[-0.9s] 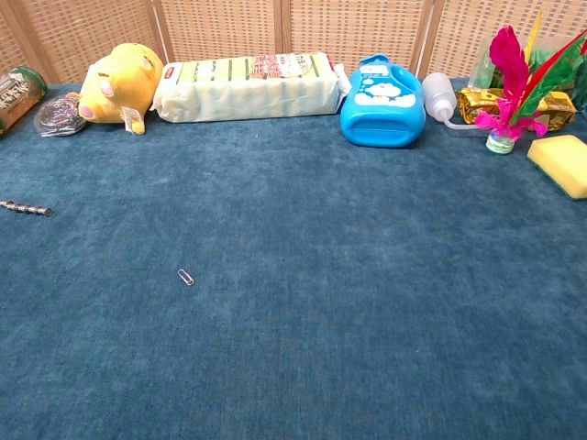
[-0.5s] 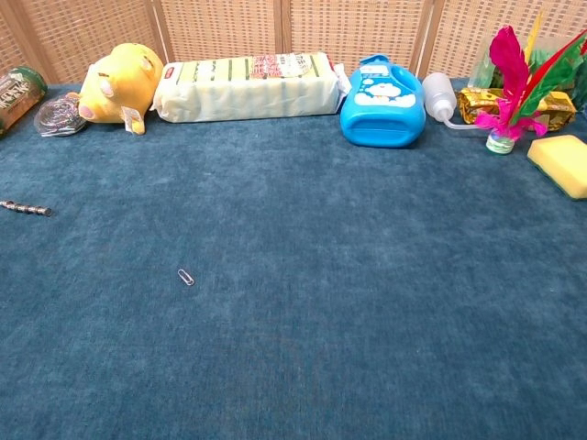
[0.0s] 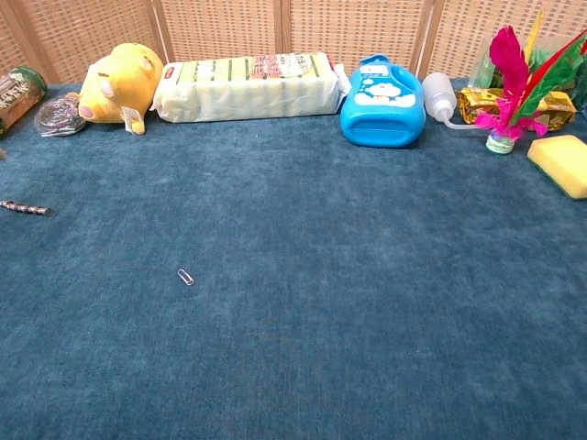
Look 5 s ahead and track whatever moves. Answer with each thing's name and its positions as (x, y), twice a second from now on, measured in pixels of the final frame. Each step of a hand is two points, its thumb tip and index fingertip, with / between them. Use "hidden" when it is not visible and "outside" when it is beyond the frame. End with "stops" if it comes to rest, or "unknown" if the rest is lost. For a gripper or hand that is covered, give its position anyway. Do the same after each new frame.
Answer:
beaded metal magnetic rod: (26, 208) (26, 208) (26, 208) (26, 208) (26, 208) (26, 208) (26, 208) (27, 208) (28, 201) (37, 173) (67, 146)
left robot hand: (0, 176)/(4, 157) (0, 193)/(0, 173) (0, 202)/(4, 183) (0, 207)/(13, 188) (3, 211)/(21, 193) (4, 211)/(18, 198) (2, 210)/(12, 199) (0, 210)/(10, 199) (3, 199)/(11, 191) (10, 166)/(20, 159) (43, 125)/(53, 118)

